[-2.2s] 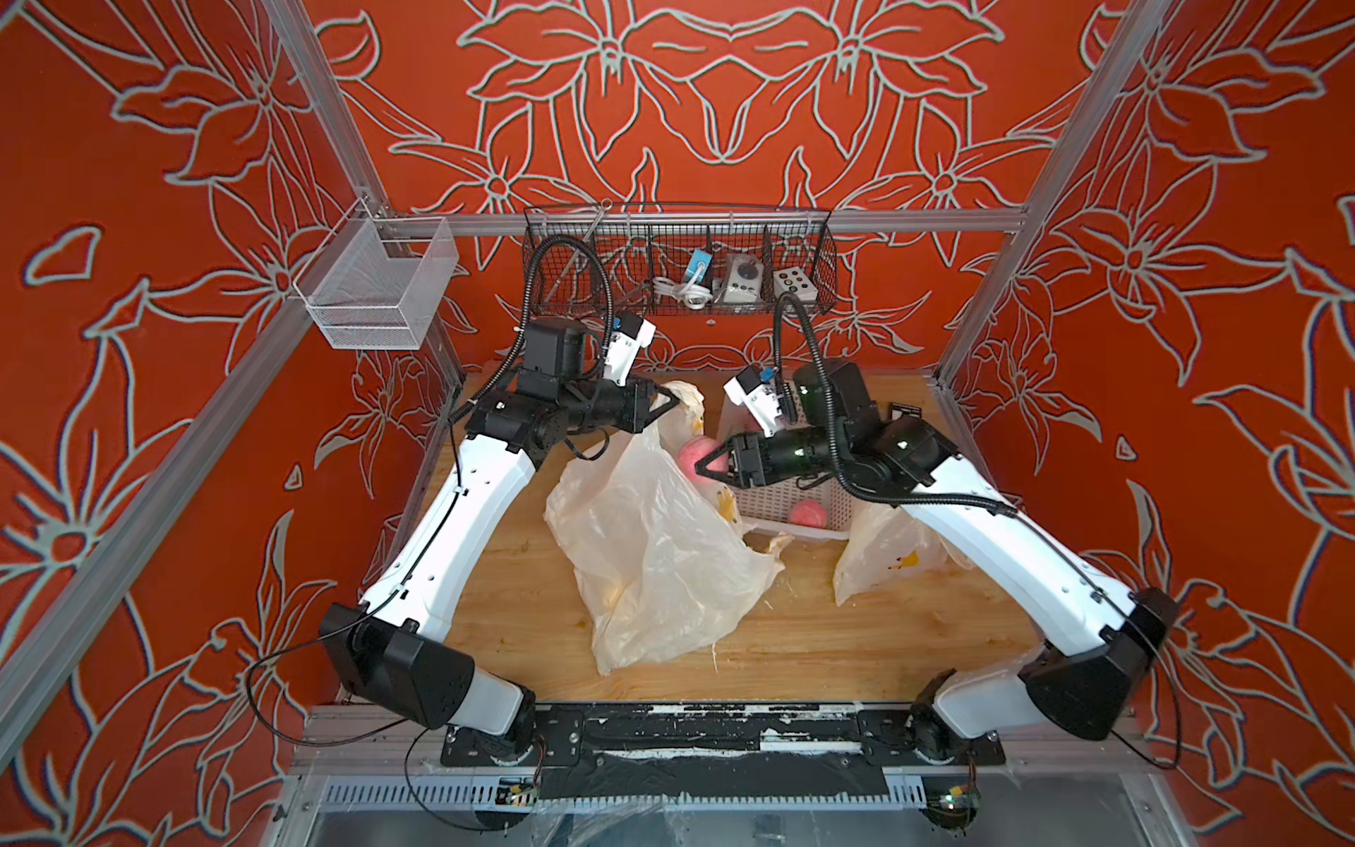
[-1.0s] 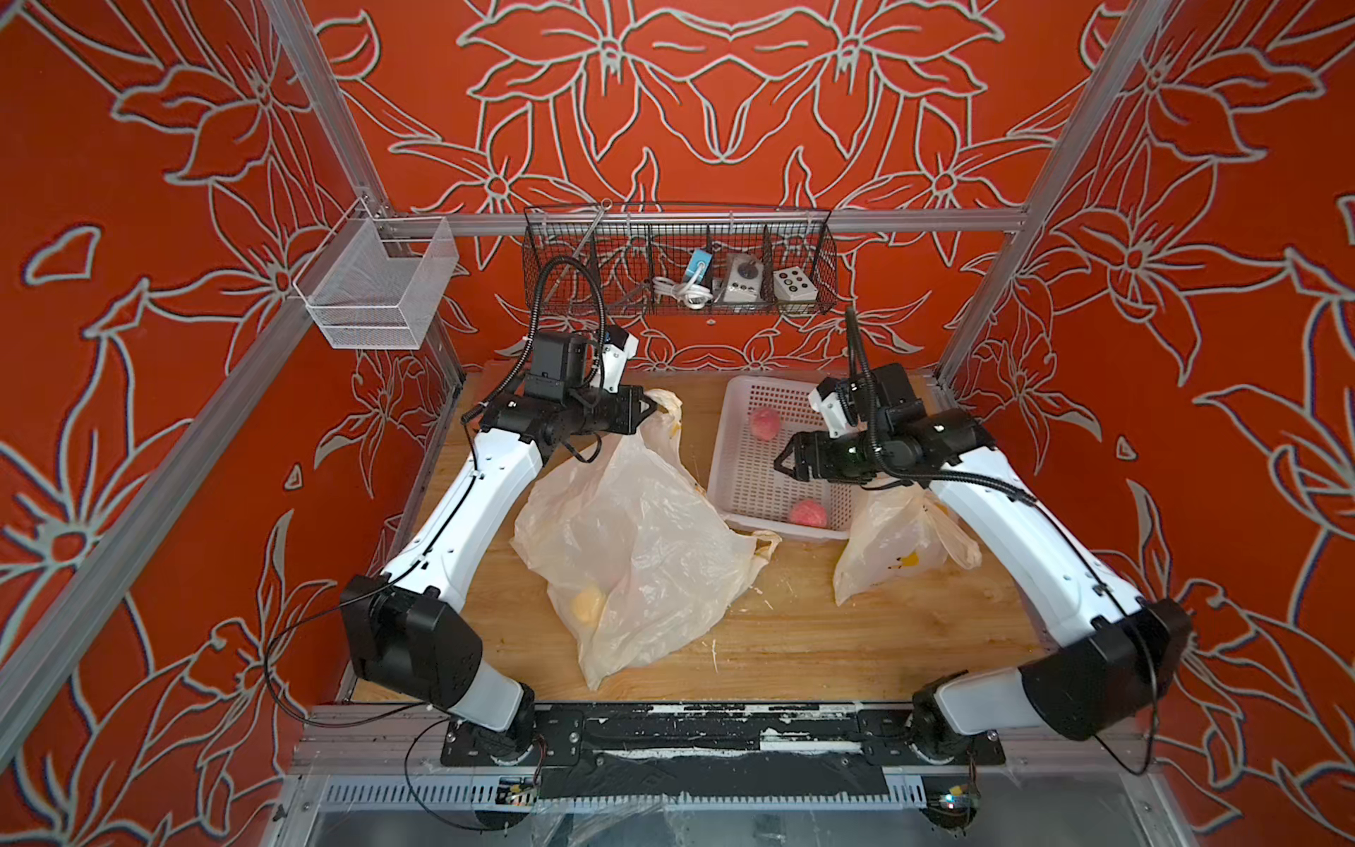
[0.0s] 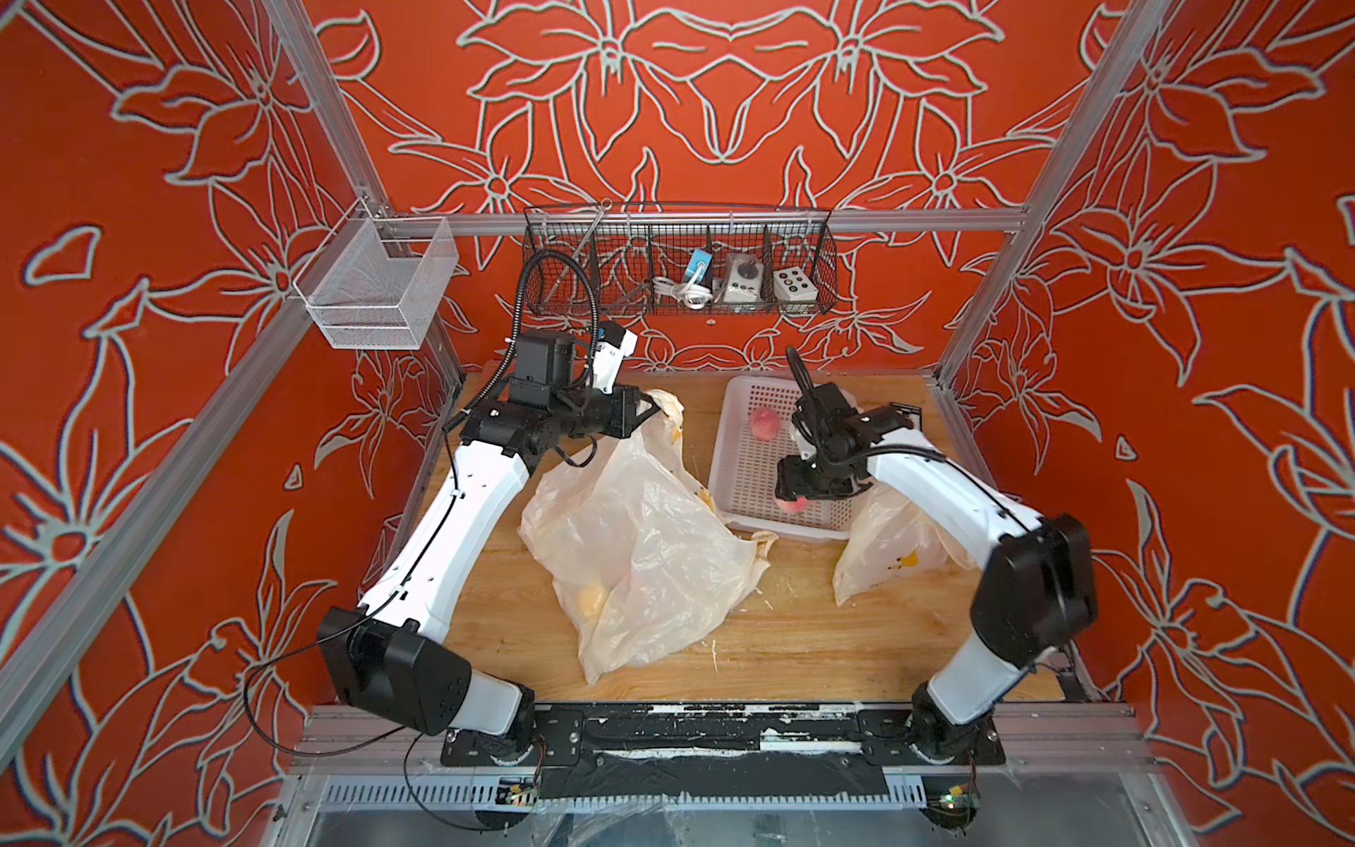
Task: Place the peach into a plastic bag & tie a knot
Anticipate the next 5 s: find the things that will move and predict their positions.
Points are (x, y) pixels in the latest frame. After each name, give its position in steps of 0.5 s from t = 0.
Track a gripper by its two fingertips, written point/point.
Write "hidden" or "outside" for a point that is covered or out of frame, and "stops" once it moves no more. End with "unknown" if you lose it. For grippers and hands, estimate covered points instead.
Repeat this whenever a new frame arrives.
pink peach: (792, 498) (682, 470) hidden hidden hidden hidden hidden hidden hidden hidden hidden
pink peach: (764, 426) hidden hidden hidden (764, 426) hidden (708, 459) hidden hidden hidden hidden
robot's left gripper: (658, 404)/(659, 405) (682, 395)/(683, 395) (672, 393)/(673, 393) (658, 413)/(659, 413) (659, 413)/(660, 413) (656, 413)/(657, 413) (666, 401)/(667, 401) (668, 400)/(669, 400) (630, 384)/(631, 384) (631, 382)/(632, 382) (626, 391)/(627, 391)
robot's right gripper: (778, 494)/(809, 493) (674, 473)/(697, 473) (682, 475)/(717, 477) (754, 432)/(796, 442) (748, 417)/(783, 424) (761, 430)/(787, 434) (691, 464)/(712, 460) (639, 519)/(666, 516) (714, 488)/(756, 486) (725, 499)/(769, 516) (739, 511)/(741, 512)

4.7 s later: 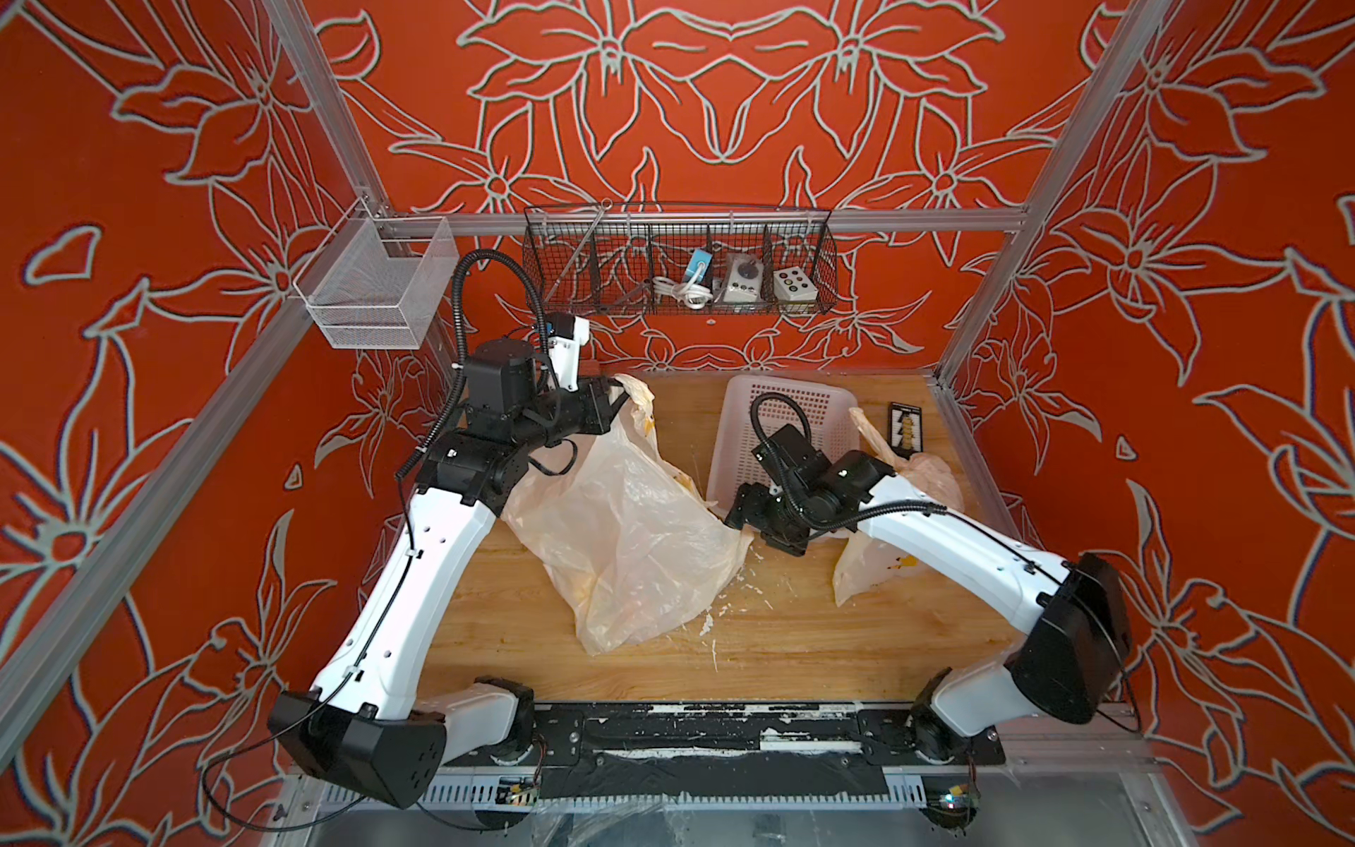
translucent plastic bag: (622, 523) (643, 520) (681, 515) (719, 509) (726, 513) (726, 515) (730, 516) (744, 525) (758, 533) (752, 531) (722, 527)
robot's left gripper: (630, 386)/(631, 386) (590, 382)/(592, 382) (645, 429)/(646, 429) (671, 438)/(671, 438) (692, 448)/(693, 449) (693, 447)/(694, 447) (702, 459)/(705, 461) (653, 439)/(692, 483) (687, 427)/(717, 487) (718, 447)/(723, 462) (690, 450)/(691, 451)
robot's right gripper: (728, 521)/(767, 540) (741, 438)/(742, 439) (788, 443)/(790, 443) (814, 415)/(853, 407) (706, 422)/(736, 426) (695, 440)/(729, 453) (687, 427)/(688, 428) (682, 437)/(683, 437) (671, 458)/(671, 458) (661, 450)/(661, 451) (718, 393)/(723, 404)

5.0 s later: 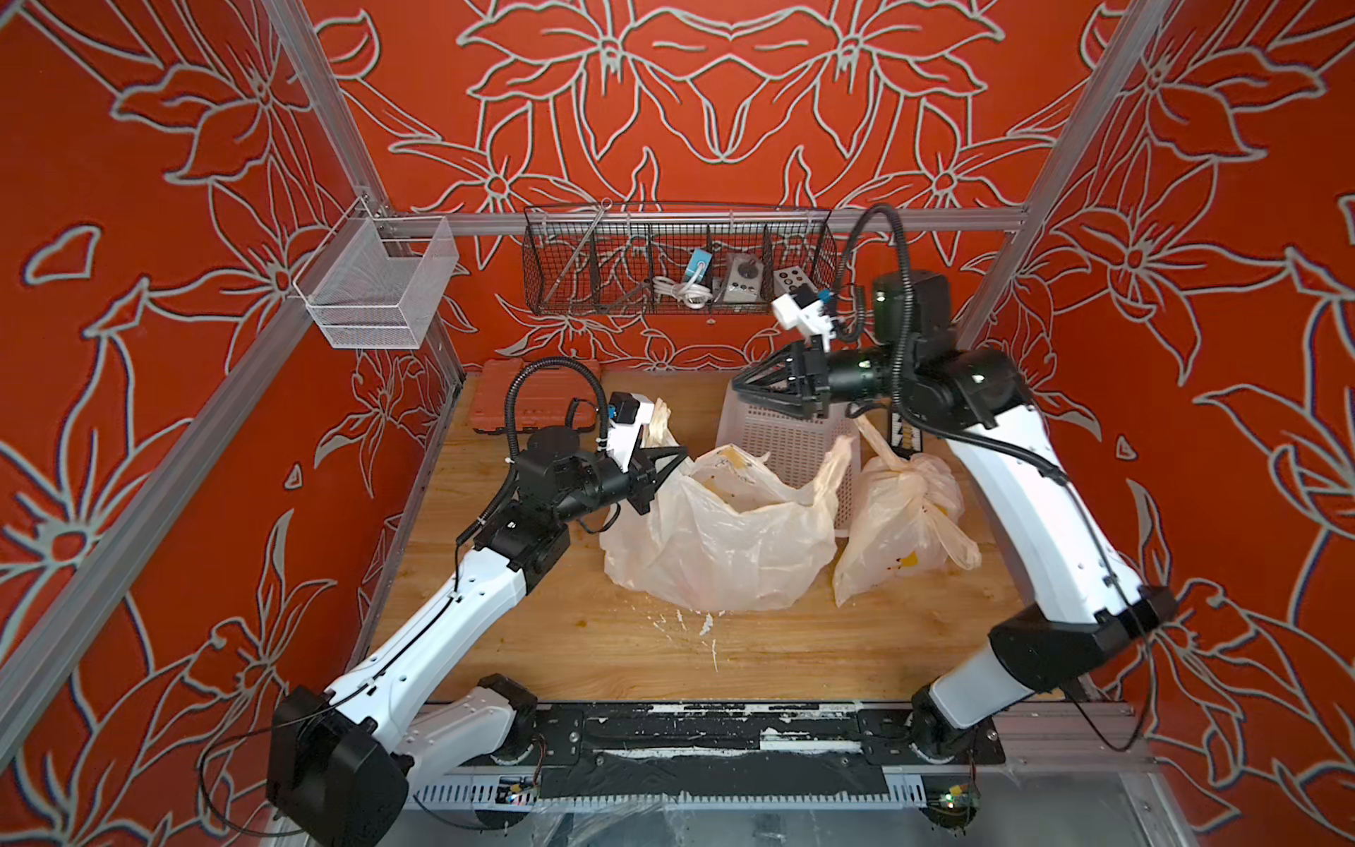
translucent plastic bag: (720, 527) (714, 529) (709, 530) (714, 531) (715, 533) (699, 559) (690, 566) (686, 565) (686, 558) stops
robot's left gripper: (686, 451)/(687, 452) (663, 446)/(664, 447) (669, 451)/(670, 451) (687, 452)/(688, 453) (714, 484)/(715, 484) (714, 507)/(717, 512) (697, 519)/(702, 534) (702, 511)/(706, 525) (703, 500)/(703, 500) (699, 493)/(699, 493) (699, 497)/(701, 504)
robot's right gripper: (731, 388)/(737, 399) (795, 479)/(838, 473) (794, 496)/(835, 487) (787, 482)/(788, 481) (743, 493)/(743, 492) (710, 530)/(710, 529) (698, 537)/(698, 536) (693, 538)/(693, 537) (693, 541)/(695, 527) (713, 530)/(723, 501) (704, 507)/(704, 506)

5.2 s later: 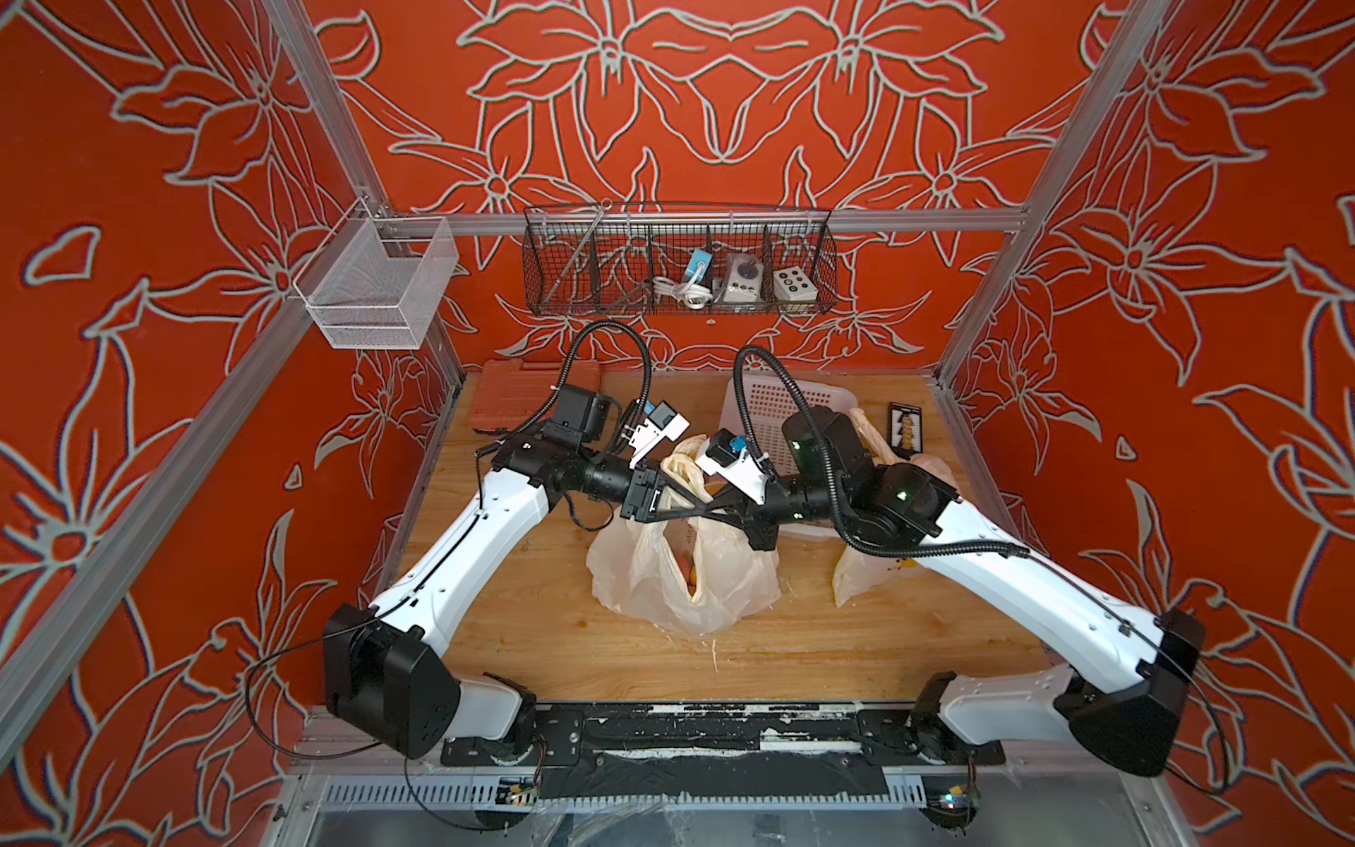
translucent plastic bag: (684, 553) (684, 557) (684, 559) (685, 559) (681, 558) (675, 555) (673, 559) (669, 566) (666, 566) stops
robot's left gripper: (701, 501)/(703, 509) (704, 502)/(704, 504) (704, 505)/(704, 507) (703, 507)/(704, 509) (703, 498)/(703, 499) (702, 488)/(703, 489) (698, 495)/(699, 497) (681, 511)/(686, 514) (672, 514)/(675, 516) stops
robot's right gripper: (699, 512)/(700, 511) (692, 526)/(693, 522) (708, 449)/(725, 434) (691, 449)/(691, 449) (727, 455)/(728, 454) (734, 477)/(734, 476) (692, 524)/(693, 524) (680, 534)/(681, 533) (691, 508)/(691, 508) (699, 513)/(700, 512) (672, 529)/(673, 529)

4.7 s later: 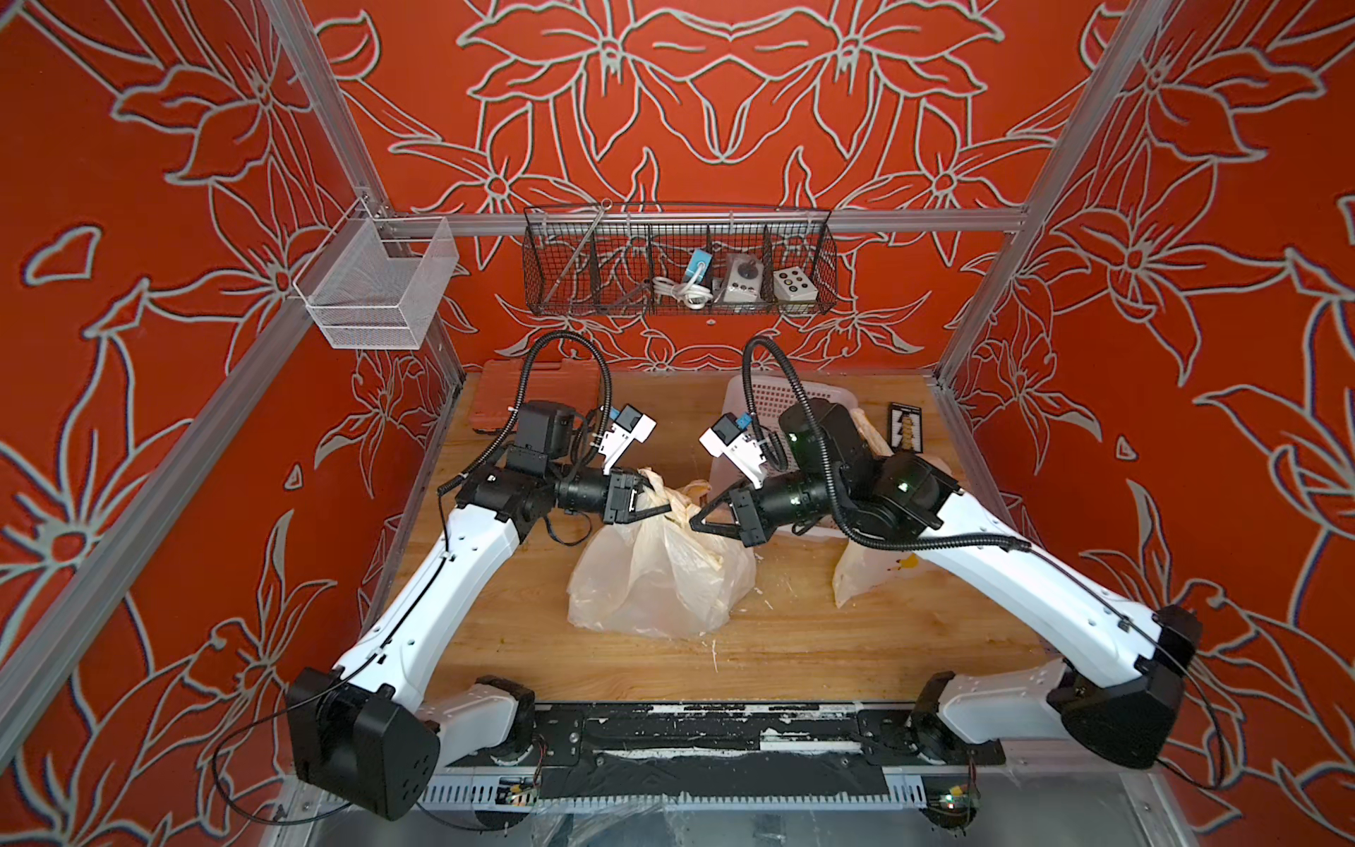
robot's left gripper: (677, 501)/(678, 502) (658, 516)/(666, 518) (651, 525)/(658, 527) (661, 514)/(666, 516) (664, 518)/(665, 518) (667, 526)/(667, 527) (671, 529)/(671, 530) (675, 534)/(675, 535) (677, 528)/(677, 529) (661, 543)/(665, 556) (662, 542)/(663, 543)
robot's right gripper: (692, 526)/(692, 526) (665, 534)/(666, 533) (666, 521)/(667, 521) (666, 535)/(667, 534) (658, 540)/(659, 539) (710, 511)/(713, 506) (687, 539)/(693, 526) (670, 555)/(676, 540) (671, 548)/(671, 547) (680, 539)/(680, 537) (702, 506)/(702, 504)

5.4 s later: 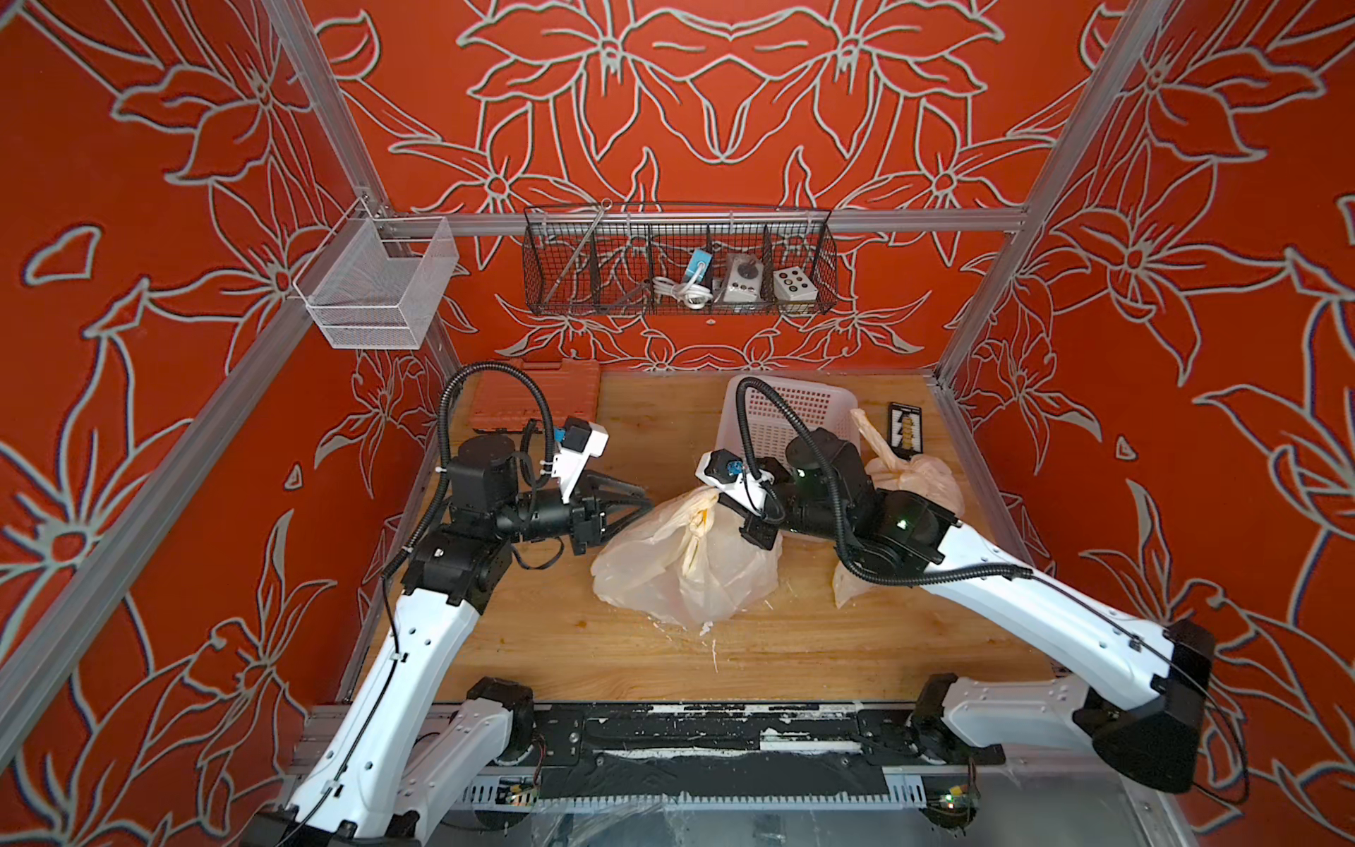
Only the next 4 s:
translucent plastic bag: (686, 561) (684, 559) (695, 569) (714, 576) (693, 561) (653, 535) (657, 531) (657, 548) (661, 545)
robot's left gripper: (644, 493)/(651, 505) (681, 490)/(688, 496) (707, 521)/(712, 528) (704, 537)/(709, 544) (702, 548)/(710, 561) (638, 495)/(655, 508) (660, 496)/(673, 506) (622, 487)/(648, 505) (643, 497)/(646, 500)
robot's right gripper: (708, 495)/(709, 493) (704, 490)/(705, 489) (685, 472)/(686, 470) (683, 465)/(684, 463) (685, 463)/(686, 461) (668, 445)/(668, 443) (643, 454)/(644, 452) (650, 463)/(650, 461) (654, 466)/(654, 464)

